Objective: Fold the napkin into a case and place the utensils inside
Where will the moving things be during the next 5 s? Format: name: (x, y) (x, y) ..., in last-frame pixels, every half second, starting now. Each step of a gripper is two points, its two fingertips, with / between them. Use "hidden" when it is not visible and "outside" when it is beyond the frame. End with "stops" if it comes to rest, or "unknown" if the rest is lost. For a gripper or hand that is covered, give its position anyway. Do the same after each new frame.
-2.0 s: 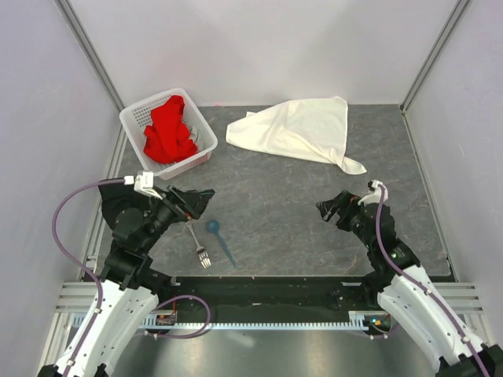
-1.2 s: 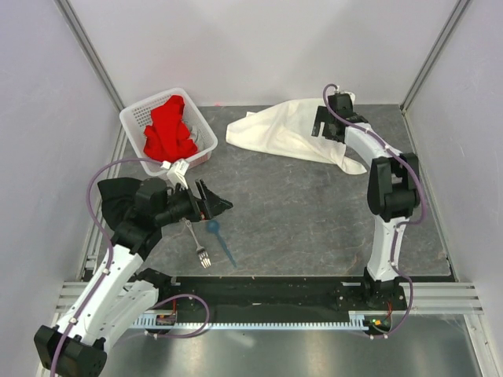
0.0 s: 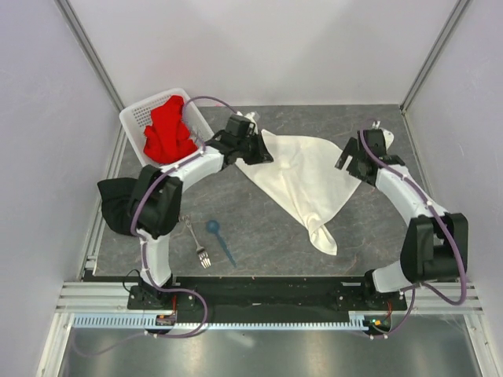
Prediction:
white cloth napkin: (302, 177) (306, 179) (309, 201) (299, 201) (299, 201) (299, 201) (299, 201) (299, 200) (301, 193) (303, 185) (307, 193)
robot's left gripper: (272, 160)/(273, 160) (269, 187)/(269, 187) (274, 223)/(278, 222) (249, 153)/(258, 151) (238, 165)/(246, 165) (235, 167)/(246, 167) (238, 167)/(240, 167) (241, 167)/(241, 167) (246, 143)/(246, 143) (193, 119)/(193, 119) (182, 111)/(182, 111)
robot's right gripper: (342, 167)/(365, 178) (365, 167)/(380, 175) (361, 166)/(371, 171) (349, 164)/(362, 169) (350, 160)/(363, 165) (348, 162)/(364, 167) (348, 163)/(365, 169) (350, 166)/(361, 170) (360, 157)/(360, 157) (449, 112)/(449, 112) (453, 123)/(453, 123)

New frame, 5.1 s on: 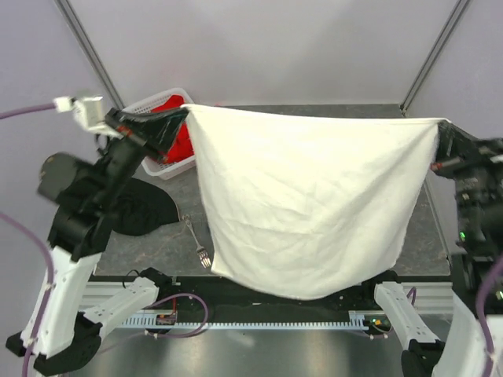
white cloth napkin: (308, 198) (310, 187) (311, 178) stops
robot's left gripper: (189, 106)/(189, 106) (248, 108)/(248, 108) (232, 104)/(251, 102) (240, 170)/(257, 171) (229, 200)/(244, 200) (228, 207)/(245, 205) (231, 206)/(247, 204) (237, 207)/(251, 205) stops
robot's right gripper: (447, 119)/(447, 119) (374, 112)/(374, 112) (362, 111)/(383, 118) (365, 177)/(383, 186) (359, 196)/(363, 197) (340, 183)/(344, 184) (357, 183)/(369, 188) (378, 214)/(386, 220) (385, 232)/(389, 236) (380, 232)/(388, 239) (382, 233)/(382, 233)

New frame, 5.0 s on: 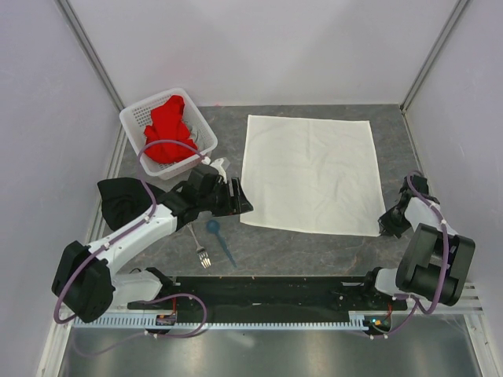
white cloth napkin: (311, 175) (311, 175) (311, 175) (311, 175) (311, 175) (311, 175) (310, 173) (306, 170) (301, 170) (311, 193) (301, 179)
robot's left gripper: (236, 210)/(252, 208) (227, 217)/(243, 215) (236, 221)/(247, 219) (232, 222)/(244, 221) (234, 218)/(246, 216) (234, 220)/(246, 218) (239, 219)/(239, 219) (244, 172)/(244, 172) (178, 138)/(178, 138) (234, 110)/(234, 110) (249, 126)/(249, 126)
robot's right gripper: (382, 233)/(382, 233) (378, 225)/(378, 225) (375, 224)/(375, 224) (372, 223)/(372, 223) (371, 223)/(371, 223) (371, 223)/(371, 223) (371, 223)/(371, 223) (387, 181)/(387, 181) (458, 140)/(458, 140) (417, 122)/(417, 122) (371, 132)/(371, 132)

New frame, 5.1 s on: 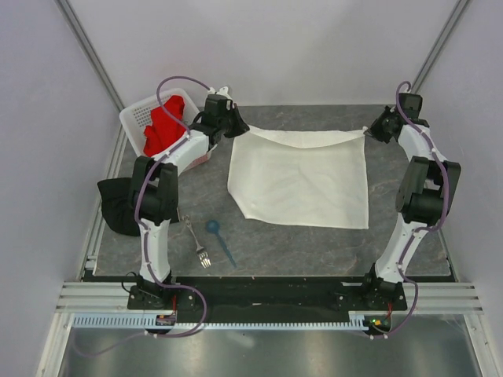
white cloth napkin: (300, 177) (299, 155) (297, 132) (298, 141) (302, 175) (303, 180) (302, 185) (301, 196) (299, 197) (299, 193) (297, 184)
robot's left gripper: (249, 128)/(249, 128) (249, 115)/(249, 115) (172, 76)/(172, 76) (174, 68)/(174, 68) (240, 95)/(240, 95) (250, 128)/(250, 128) (241, 135)/(241, 135) (236, 201)/(236, 201) (233, 219)/(233, 219) (234, 174)/(234, 174) (233, 128)/(233, 128)
robot's right gripper: (368, 133)/(368, 133) (371, 127)/(371, 127) (441, 81)/(441, 81) (455, 84)/(455, 84) (390, 116)/(390, 116) (374, 134)/(374, 134) (384, 148)/(384, 148) (381, 206)/(381, 206) (372, 228)/(372, 228) (380, 176)/(380, 176) (371, 121)/(371, 121)

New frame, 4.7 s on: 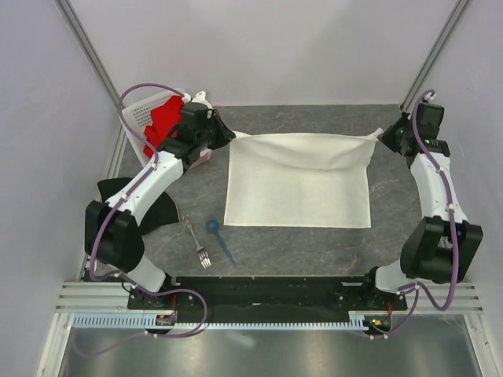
white cloth napkin: (299, 180) (296, 186) (294, 193) (294, 196) (294, 196) (294, 197) (293, 197) (292, 198) (302, 191) (302, 195) (298, 198)
robot's left gripper: (234, 136)/(234, 136) (232, 131)/(232, 131) (223, 193)/(223, 193) (230, 215)/(230, 215) (232, 197)/(232, 197) (230, 206)/(230, 206) (230, 210)/(230, 210) (231, 225)/(231, 225) (241, 207)/(241, 207) (235, 213)/(235, 213) (234, 224)/(234, 224)
robot's right gripper: (381, 137)/(381, 137) (370, 131)/(370, 131) (362, 195)/(362, 195) (364, 208)/(364, 208) (373, 186)/(373, 186) (369, 213)/(369, 213) (369, 205)/(369, 205) (366, 215)/(366, 215) (376, 216)/(376, 216) (376, 216)/(376, 216) (372, 221)/(372, 221)

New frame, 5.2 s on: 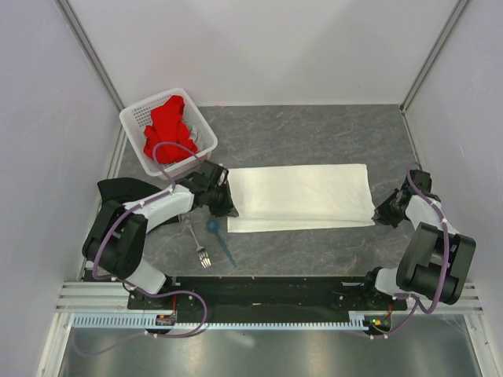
white cloth napkin: (299, 198) (299, 199) (299, 200) (300, 199) (301, 198) (301, 198) (308, 196) stops
robot's left gripper: (237, 214)/(237, 214) (238, 200)/(238, 200) (234, 228)/(234, 228) (238, 228)/(238, 228) (227, 221)/(235, 219) (235, 221)/(240, 220) (242, 211)/(248, 210) (229, 223)/(230, 223) (237, 224)/(237, 224) stops
robot's right gripper: (375, 218)/(375, 218) (382, 204)/(382, 204) (372, 221)/(372, 221) (375, 219)/(375, 219) (379, 195)/(393, 208) (361, 195)/(369, 201) (368, 207)/(379, 217) (276, 186)/(288, 184) (242, 208)/(248, 206) (237, 212)/(241, 211) (239, 218)/(242, 217)

